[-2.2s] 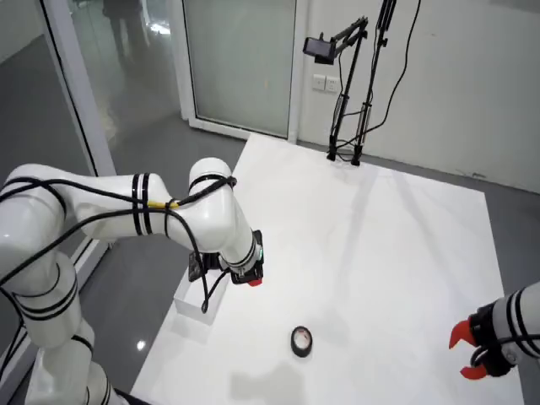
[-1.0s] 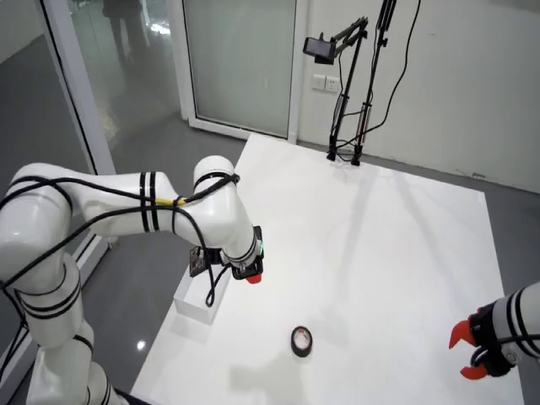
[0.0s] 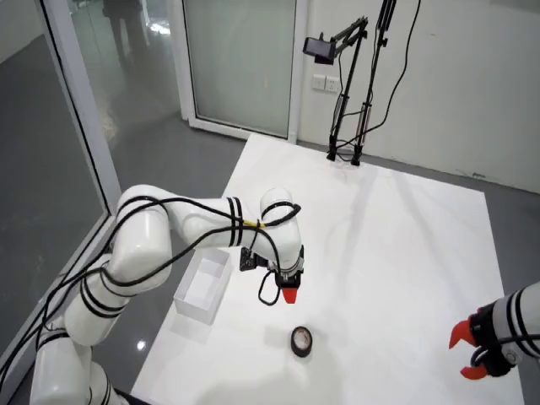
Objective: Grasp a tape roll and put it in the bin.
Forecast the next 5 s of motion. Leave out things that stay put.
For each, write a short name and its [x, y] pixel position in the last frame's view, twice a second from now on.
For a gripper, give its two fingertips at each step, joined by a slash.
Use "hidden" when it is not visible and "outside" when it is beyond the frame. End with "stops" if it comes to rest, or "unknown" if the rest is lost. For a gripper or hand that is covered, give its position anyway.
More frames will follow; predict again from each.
black tape roll: [301, 341] [301, 341] [301, 341] [301, 341] [301, 341] [301, 341] [302, 341] [301, 318] [273, 289] [235, 267] [204, 264]
gripper: [293, 266]/[290, 302] [294, 278]/[293, 314] [294, 299]/[296, 333] [295, 309]/[298, 343] [299, 314]/[302, 347] [301, 331]/[301, 333] [303, 334]/[303, 335] [300, 309]/[301, 310] [273, 277]/[273, 278] [230, 255]/[230, 256] [201, 252]/[202, 252]

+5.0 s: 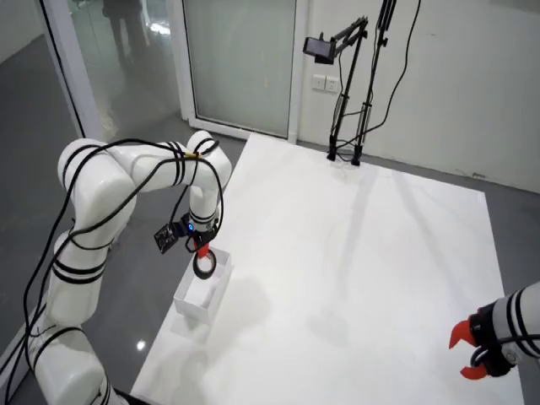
black tape roll: [204, 264] [200, 267] [204, 267] [208, 269] [208, 279] [208, 284] stops
gripper: [201, 252]/[202, 252] [197, 256]/[197, 257] [203, 258]/[203, 258] [206, 261]/[207, 261] [203, 255]/[213, 278] [210, 269]/[210, 269] [209, 249]/[209, 249] [221, 229]/[221, 230] [253, 249]/[253, 250] [268, 288]/[268, 288] [271, 302]/[271, 302]

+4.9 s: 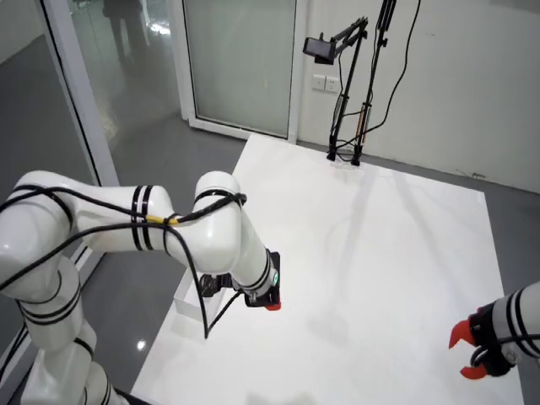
gripper: [271, 300]/[271, 301] [271, 303]/[271, 304] [270, 293]/[270, 293] [268, 282]/[268, 282] [267, 278]/[267, 279] stops

